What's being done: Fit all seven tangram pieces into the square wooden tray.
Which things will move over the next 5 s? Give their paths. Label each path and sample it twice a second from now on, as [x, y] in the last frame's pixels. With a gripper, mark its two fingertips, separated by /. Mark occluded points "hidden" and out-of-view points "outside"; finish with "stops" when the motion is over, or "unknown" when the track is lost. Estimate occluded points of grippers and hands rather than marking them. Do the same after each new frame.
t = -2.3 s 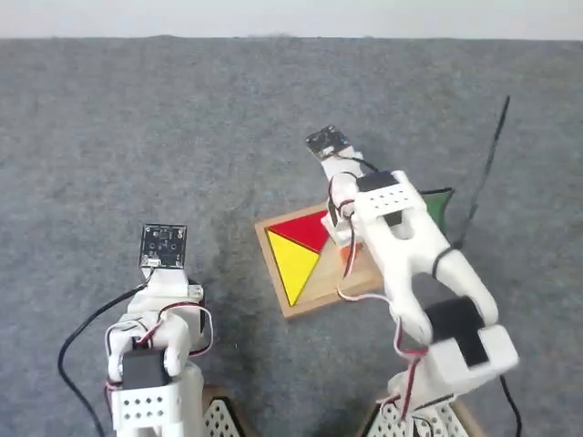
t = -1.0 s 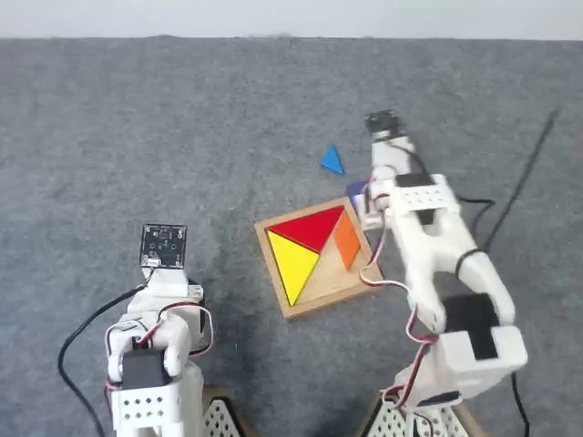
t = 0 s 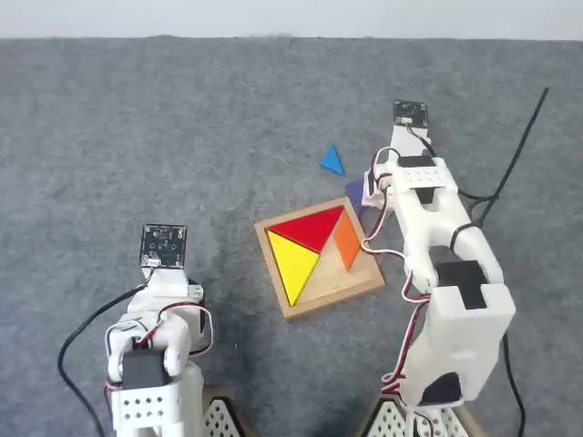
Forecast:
brown triangle: hidden hidden hidden [390, 206] [391, 207] [394, 210] hidden hidden hidden [332, 255] [332, 255]
right gripper: [379, 206]/[397, 207] [378, 202]/[396, 205] [376, 199]/[395, 203] [377, 196]/[396, 202] [383, 197]/[401, 205] [382, 205]/[400, 211] [359, 226]/[376, 226] [336, 247]/[353, 241] [327, 255]/[344, 247] [338, 245]/[356, 238] [383, 232]/[401, 229]

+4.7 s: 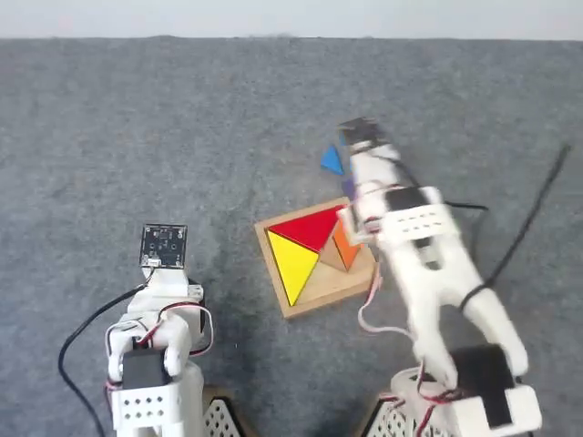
right gripper: [362, 238]/[379, 232] [398, 229]/[416, 227] [409, 219]/[427, 218] [399, 218]/[417, 217] [389, 217]/[407, 215] [387, 216]/[406, 214] [399, 215]/[418, 214] [411, 213]/[430, 214] [418, 212]/[437, 213] [384, 230]/[402, 226] [336, 268]/[351, 258]

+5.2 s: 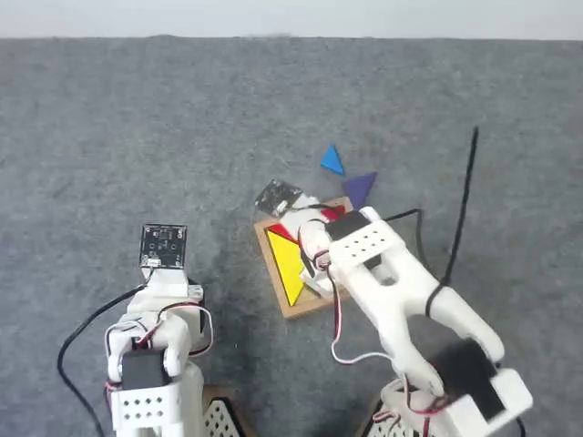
square wooden tray: [319, 258] [319, 258] [319, 258] [319, 258] [319, 253] [320, 249] stops
right gripper: [321, 286]/[333, 273] [318, 295]/[328, 279] [318, 295]/[328, 279] [320, 295]/[331, 279] [324, 287]/[335, 271] [328, 279]/[339, 264] [332, 271]/[343, 257] [343, 258]/[356, 244] [352, 246]/[366, 234] [353, 238]/[368, 227] [361, 209]/[378, 202]

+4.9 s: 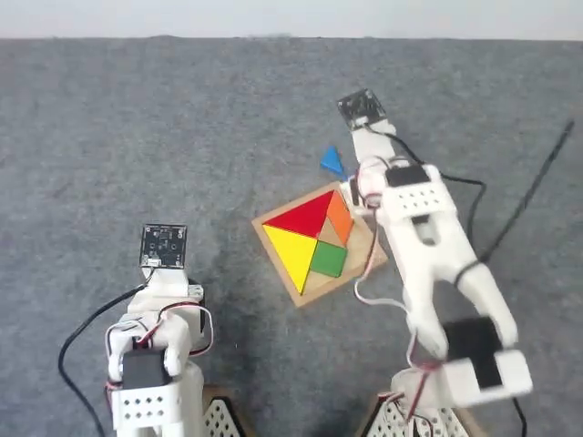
purple triangle: hidden hidden [369, 203] [375, 202] [381, 199] [386, 198] hidden [412, 177] [428, 185] [441, 194] [445, 200]
right gripper: [361, 210]/[378, 203] [360, 203]/[378, 199] [360, 195]/[378, 195] [366, 194]/[384, 195] [371, 189]/[389, 196] [380, 187]/[397, 197] [402, 193]/[418, 204] [403, 171]/[421, 177] [420, 172]/[438, 176] [434, 183]/[452, 188] [438, 189]/[456, 194]

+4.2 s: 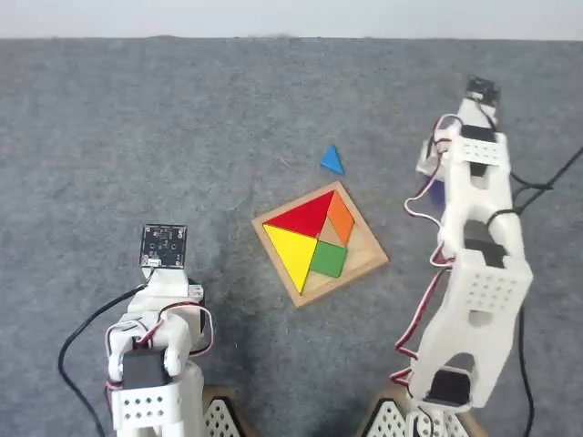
purple triangle: [438, 190] [442, 196] [447, 202] [451, 208] [479, 249] [474, 254] [474, 254] [474, 254] [473, 255] [471, 254] [461, 250]
right gripper: [432, 179]/[450, 185] [435, 185]/[454, 190] [439, 191]/[457, 196] [443, 197]/[461, 201] [479, 238]/[496, 246] [468, 270]/[486, 275] [475, 257]/[486, 242] [475, 249]/[482, 230] [479, 256]/[481, 237] [478, 258]/[480, 240] [465, 253]/[471, 236]

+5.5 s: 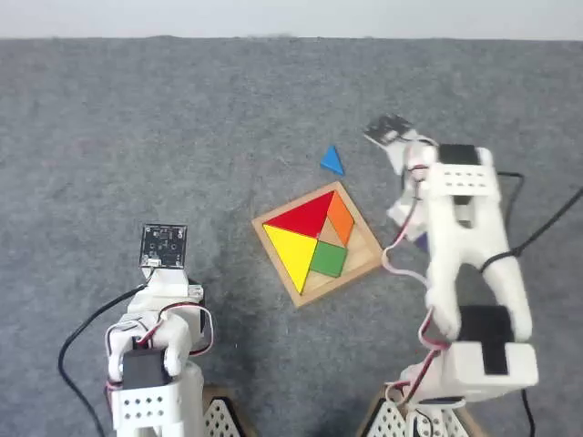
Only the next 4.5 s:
purple triangle: [426, 239] [376, 242] [365, 248] [360, 246] [361, 239] hidden [357, 182] [355, 175] [368, 182] hidden
right gripper: [414, 234]/[427, 221] [364, 234]/[383, 230] [354, 239]/[372, 236] [348, 239]/[366, 238] [344, 239]/[362, 238] [346, 236]/[364, 235] [345, 179]/[363, 179] [341, 168]/[359, 168] [356, 176]/[374, 177] [358, 174]/[376, 172]

